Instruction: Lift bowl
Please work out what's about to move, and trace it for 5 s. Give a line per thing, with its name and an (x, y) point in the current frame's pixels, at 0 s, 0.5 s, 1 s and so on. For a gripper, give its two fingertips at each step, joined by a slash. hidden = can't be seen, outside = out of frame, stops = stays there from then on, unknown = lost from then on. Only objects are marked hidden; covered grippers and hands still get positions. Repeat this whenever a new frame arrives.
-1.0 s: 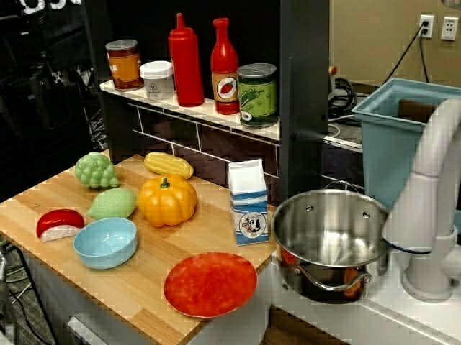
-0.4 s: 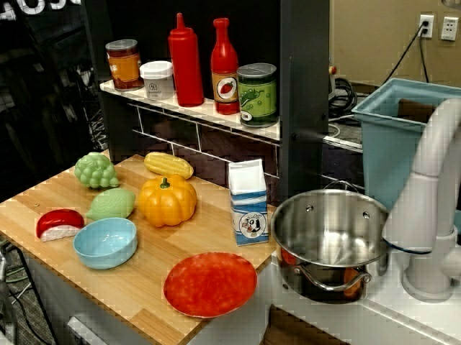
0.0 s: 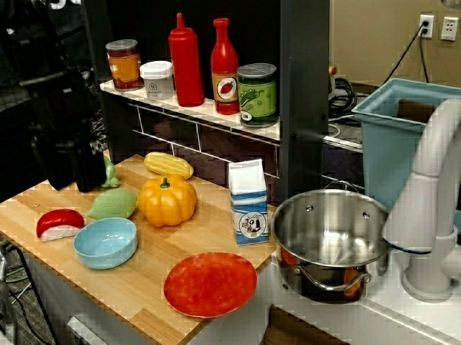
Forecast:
light blue bowl: (105, 243) (105, 243) (105, 243) (105, 243) (105, 243) (105, 243) (99, 240) (89, 238) (86, 236) (79, 217) (67, 189)
black robot gripper: (58, 187)/(88, 189) (70, 199)/(97, 204) (81, 211)/(105, 219) (85, 221)/(108, 233) (81, 232)/(103, 245) (81, 246)/(102, 260) (85, 247)/(106, 260) (95, 245)/(105, 252) (94, 243)/(101, 247) (85, 221)/(92, 225) (72, 187)/(79, 189)

